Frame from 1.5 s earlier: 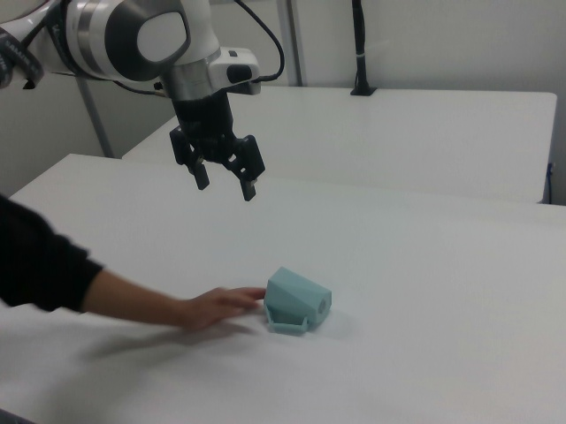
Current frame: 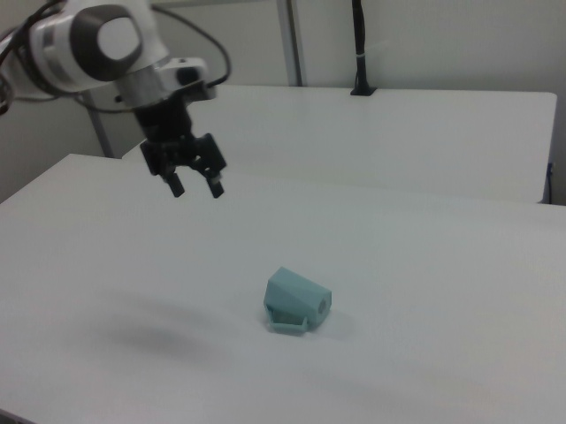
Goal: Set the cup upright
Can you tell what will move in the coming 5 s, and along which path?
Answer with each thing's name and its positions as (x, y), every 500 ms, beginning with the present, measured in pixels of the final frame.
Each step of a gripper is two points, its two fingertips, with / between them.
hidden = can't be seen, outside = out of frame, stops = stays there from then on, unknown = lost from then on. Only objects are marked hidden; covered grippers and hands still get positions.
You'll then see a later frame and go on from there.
teal mug: (296, 300) (296, 300) (296, 300) (296, 300) (296, 300) (296, 300) (293, 286) (290, 271) (286, 257) (258, 265) (230, 273)
gripper: (217, 193)/(181, 193) (221, 201)/(201, 216) (251, 230)/(239, 255) (279, 250)/(272, 273) (289, 267)/(283, 290) (297, 277)/(293, 290) (299, 279)/(298, 283) (301, 275)/(300, 277) (290, 247)/(290, 247) (251, 236)/(250, 236) (234, 269)/(233, 268)

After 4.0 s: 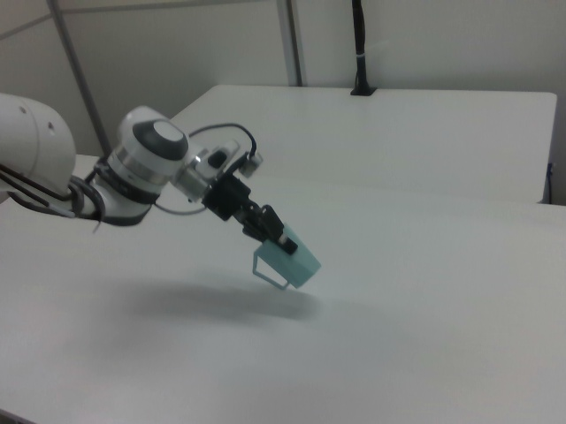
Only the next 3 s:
teal mug: (287, 257) (260, 265) (232, 273) (214, 279) (210, 281) stops
gripper: (292, 249)/(291, 249) (254, 236)/(253, 236) (234, 266)/(233, 265) (227, 284)/(226, 283) (223, 288)/(222, 287) (223, 290)/(221, 288) (221, 292)/(205, 278)

